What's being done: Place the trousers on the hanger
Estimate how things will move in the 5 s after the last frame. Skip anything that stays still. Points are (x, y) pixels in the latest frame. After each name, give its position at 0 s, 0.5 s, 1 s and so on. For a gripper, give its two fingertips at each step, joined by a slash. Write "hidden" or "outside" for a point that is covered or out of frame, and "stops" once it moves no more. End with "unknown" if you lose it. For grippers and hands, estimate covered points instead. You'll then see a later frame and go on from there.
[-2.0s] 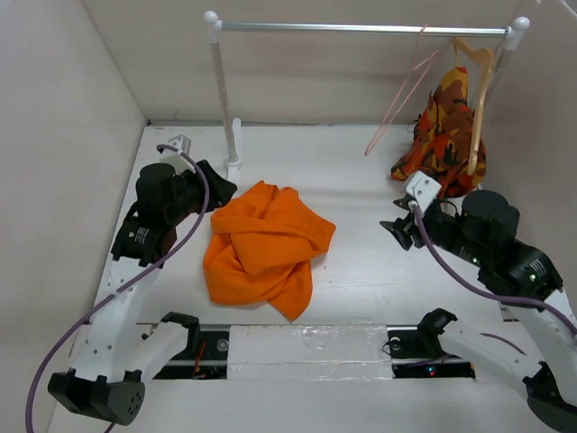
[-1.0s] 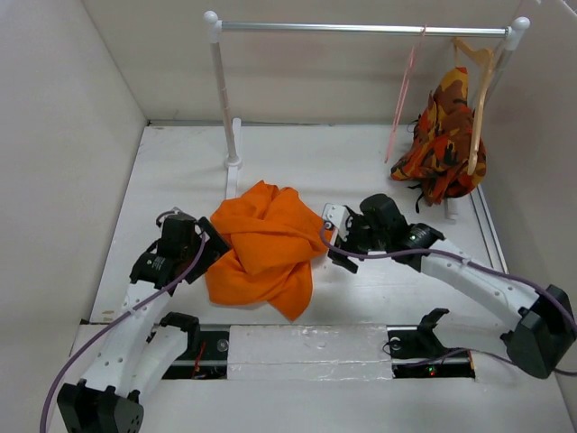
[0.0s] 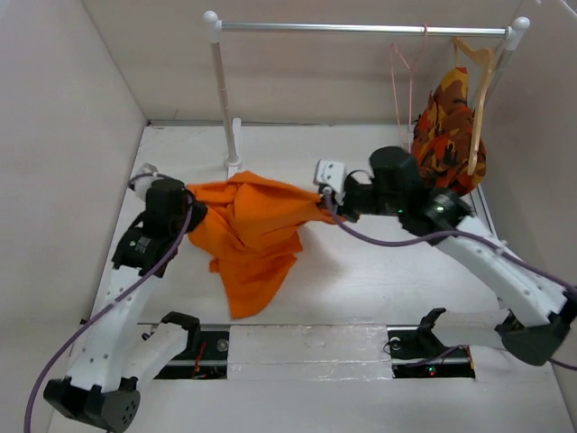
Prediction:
orange trousers: (255, 232) (270, 228) (263, 240) (261, 239) (272, 237) (299, 233) (302, 233) (300, 234) (293, 229) (288, 235) (288, 253)
robot's left gripper: (201, 206)/(203, 204) (181, 204)/(182, 202) (212, 225)/(214, 223) (214, 221)/(216, 219) (227, 219)/(229, 217) (213, 227)/(238, 208) (210, 252)/(224, 225) (210, 236)/(225, 213) (207, 225)/(209, 223) (128, 172)/(130, 170) (131, 220)/(147, 196)
robot's right gripper: (317, 204)/(317, 204) (339, 148)/(340, 148) (319, 246)/(319, 246) (297, 309)/(299, 284) (336, 254)/(336, 254) (421, 226)/(422, 226) (418, 227)/(418, 227) (395, 234)/(395, 234) (396, 219)/(396, 219) (408, 231)/(408, 231) (399, 298)/(408, 280)

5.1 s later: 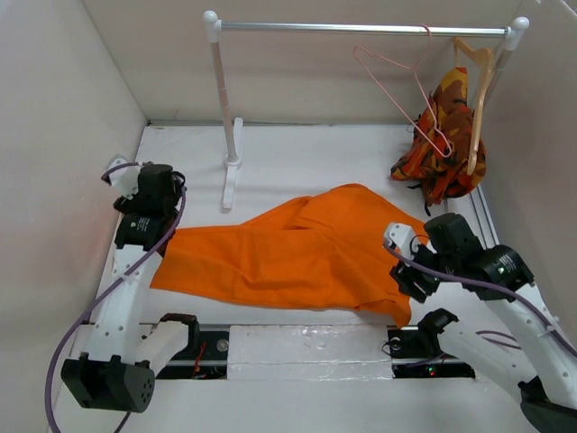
orange trousers: (288, 257) (288, 257) (288, 257) (288, 257) (285, 252) (276, 244) (267, 241) (268, 242) (273, 242) (304, 240) (312, 240)
robot's left gripper: (151, 207)/(169, 186) (243, 216)/(266, 211) (249, 217)/(271, 215) (258, 220)/(260, 220) (236, 186)/(238, 186) (160, 142)/(162, 140) (142, 143)/(154, 136) (296, 208)/(320, 213) (330, 270)/(350, 285) (324, 271)/(344, 286) (298, 253)/(321, 261)
robot's right gripper: (399, 289)/(407, 272) (329, 236)/(337, 222) (303, 222)/(312, 207) (322, 261)/(330, 244) (343, 299)/(351, 282) (353, 309)/(363, 292) (375, 264)/(378, 262) (405, 249)/(428, 248) (402, 243)/(409, 243) (441, 222)/(441, 222) (451, 211)/(466, 214)

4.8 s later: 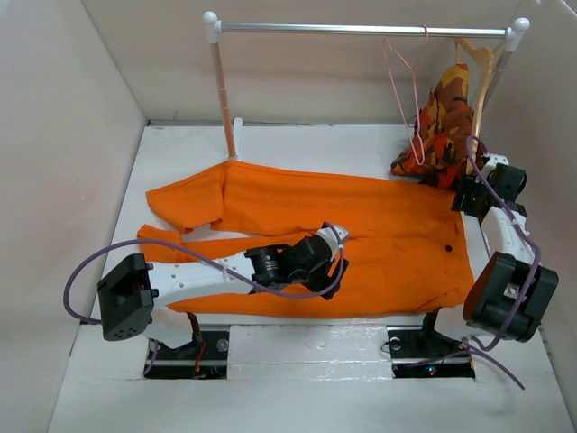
robot's left gripper: (318, 272)/(338, 287) (225, 203)/(247, 193) (170, 231)/(177, 206) (169, 223)/(174, 206) (143, 173)/(147, 169) (138, 217)/(147, 208) (157, 253)/(169, 238) (174, 257)/(190, 247) (170, 247)/(182, 242) (168, 255)/(179, 251) (168, 256)/(170, 255)
robot's right gripper: (455, 203)/(474, 207) (406, 236)/(406, 236) (349, 274)/(358, 260) (344, 268)/(351, 252) (340, 268)/(348, 253) (340, 262)/(340, 262) (337, 271)/(341, 257) (339, 271)/(342, 257) (340, 269)/(344, 255) (342, 267)/(345, 253) (344, 264)/(348, 250)

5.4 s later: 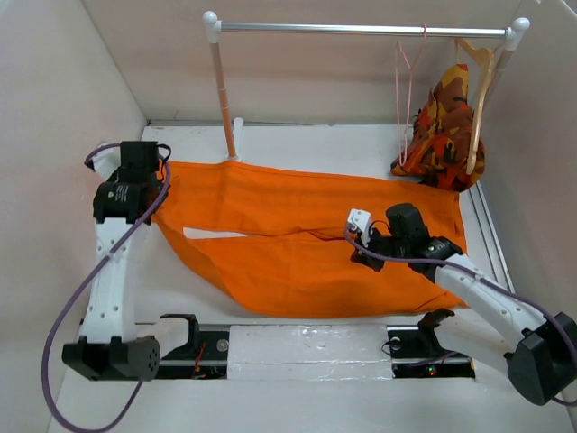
orange trousers: (310, 235) (314, 233) (314, 232) (306, 231) (298, 229) (302, 229) (315, 230) (323, 236) (328, 245) (325, 234) (321, 222)
robot's left gripper: (153, 198)/(155, 195) (129, 196)/(131, 193) (135, 182)/(137, 180) (140, 198)/(143, 196) (144, 209)/(147, 207) (151, 209)/(153, 208) (141, 208)/(143, 206) (131, 212)/(134, 210) (180, 209)/(183, 208) (148, 219)/(150, 217) (139, 190)/(141, 189)
robot's right gripper: (350, 258)/(350, 258) (386, 245)/(401, 238) (429, 254)/(442, 258) (416, 226)/(431, 231) (452, 265)/(466, 273) (452, 266)/(470, 279) (483, 261)/(483, 261) (524, 276)/(524, 276) (517, 260)/(517, 260) (501, 229)/(501, 229) (487, 208)/(487, 208)

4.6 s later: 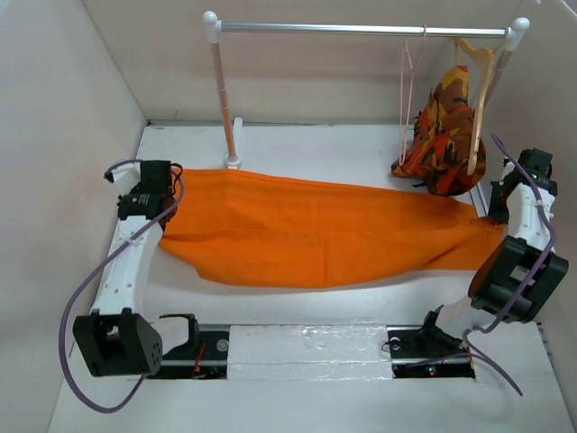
orange trousers: (323, 231) (321, 221) (320, 216) (320, 213) (320, 213) (320, 213) (320, 213) (320, 213) (318, 214) stops
robot's left gripper: (144, 218)/(146, 216) (140, 185)/(142, 183) (146, 163)/(167, 149) (136, 212)/(156, 191) (156, 215)/(167, 202) (160, 204)/(167, 197) (163, 203)/(165, 201) (149, 198)/(151, 196) (130, 241)/(142, 223) (142, 244)/(157, 221) (145, 229)/(146, 227)
robot's right gripper: (499, 223)/(499, 223) (487, 207)/(487, 207) (476, 185)/(493, 189) (481, 187)/(481, 187) (385, 215)/(391, 212) (362, 244)/(364, 242) (353, 251)/(355, 248) (348, 254)/(350, 251) (347, 256)/(353, 249) (356, 256)/(369, 242) (391, 260)/(412, 255)

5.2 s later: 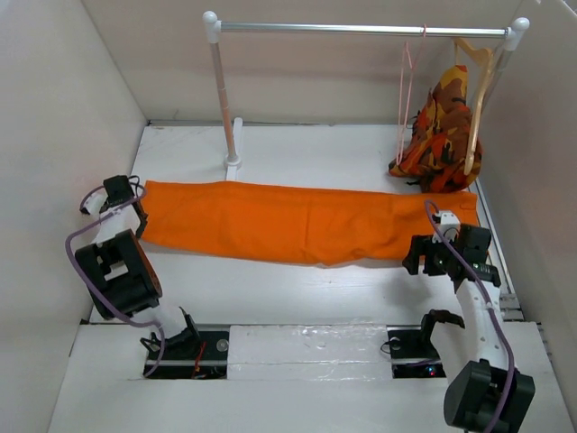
orange trousers: (308, 223) (307, 224) (310, 220) (307, 229) (304, 238) (301, 247) (293, 247) (283, 246) (272, 245) (259, 243) (273, 235)
robot's left gripper: (135, 237)/(136, 234) (129, 230)/(130, 228) (126, 214)/(127, 212) (126, 220)/(127, 218) (124, 252)/(125, 250) (118, 234)/(133, 209) (261, 217)/(263, 216) (278, 258)/(280, 258) (284, 266)/(286, 266) (296, 278)/(298, 278) (342, 288)/(344, 288)
robot's right gripper: (403, 262)/(425, 260) (424, 246)/(436, 249) (445, 221)/(457, 224) (455, 244)/(475, 258) (480, 262)/(481, 264) (476, 254)/(492, 272) (467, 262)/(483, 280) (458, 236)/(458, 236) (400, 224)/(400, 224) (345, 194)/(345, 194) (387, 135)/(387, 135)

